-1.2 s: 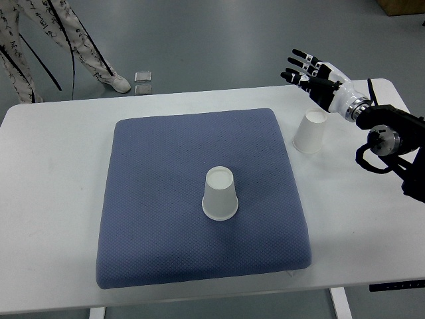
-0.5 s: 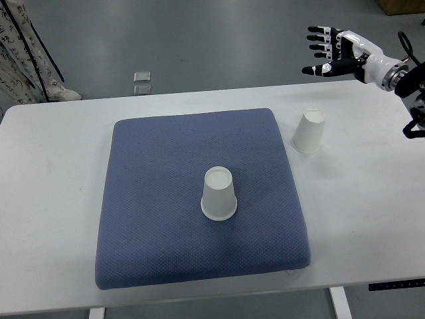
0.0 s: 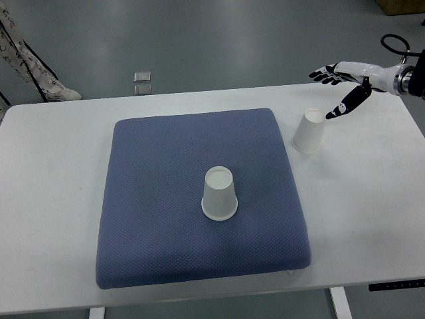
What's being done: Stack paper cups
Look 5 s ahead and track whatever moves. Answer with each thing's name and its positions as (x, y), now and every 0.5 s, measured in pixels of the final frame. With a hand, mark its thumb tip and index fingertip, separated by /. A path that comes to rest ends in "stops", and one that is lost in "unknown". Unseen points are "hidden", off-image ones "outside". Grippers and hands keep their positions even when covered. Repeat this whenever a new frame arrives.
white paper cup: (309, 132) (309, 132) (310, 132) (306, 124) (298, 111) (264, 114) (236, 136) (224, 158) (218, 168) (219, 186) (220, 191)
five-fingered robot hand: (327, 117)/(310, 76) (319, 132)/(302, 96) (321, 134)/(310, 104) (318, 126)/(309, 99) (311, 112)/(302, 84) (282, 112)/(261, 90) (256, 130)/(223, 118) (243, 149)/(207, 143) (235, 159)/(200, 155) (244, 158)/(191, 136) (233, 119)/(217, 84)

